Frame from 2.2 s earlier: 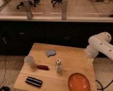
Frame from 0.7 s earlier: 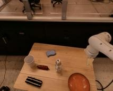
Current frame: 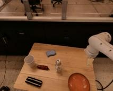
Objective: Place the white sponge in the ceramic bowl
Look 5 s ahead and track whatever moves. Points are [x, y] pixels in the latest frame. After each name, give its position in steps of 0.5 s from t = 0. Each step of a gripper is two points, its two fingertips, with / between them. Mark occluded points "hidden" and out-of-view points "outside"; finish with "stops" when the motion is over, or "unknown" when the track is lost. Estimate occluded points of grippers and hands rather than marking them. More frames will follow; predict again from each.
robot's right gripper: [87, 66]/[84, 53] [82, 63]/[79, 51] [78, 61]/[74, 49] [74, 58]/[69, 47] [71, 56]/[66, 46] [67, 55]/[61, 45] [64, 55]/[58, 46] [61, 56]/[55, 47] [58, 56]/[52, 47] [56, 55]/[50, 47] [55, 55]/[49, 47]

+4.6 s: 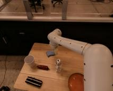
robot's right gripper: [56, 55]/[50, 47] [55, 55]/[48, 47] [54, 56]/[48, 48] [53, 56]/[47, 48] [54, 56]/[48, 49] [54, 57]/[48, 49] [54, 57]/[48, 50] [54, 57]/[49, 50] [53, 56]/[50, 52] [53, 55]/[51, 53] [53, 54]/[52, 53]

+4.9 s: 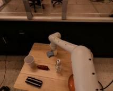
blue-grey sponge: [51, 54] [52, 53] [53, 53] [53, 53] [53, 53] [55, 53] [56, 52] [58, 52] [61, 51] [63, 51] [65, 52]
robot's right gripper: [53, 54]/[52, 53] [53, 53]/[53, 52] [54, 53]/[53, 52] [56, 55]/[52, 51] [56, 54]/[53, 51] [56, 54]/[54, 51] [58, 52]/[57, 51] [60, 51]/[59, 51] [61, 51]/[61, 51] [64, 51]/[63, 51] [67, 51]/[66, 51]

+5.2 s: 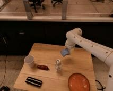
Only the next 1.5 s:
blue-grey sponge: [66, 52] [67, 54] [68, 55] [68, 57]
robot's right gripper: [67, 52]/[66, 51] [68, 53]/[68, 52] [69, 55]/[68, 54] [69, 57]/[69, 56]

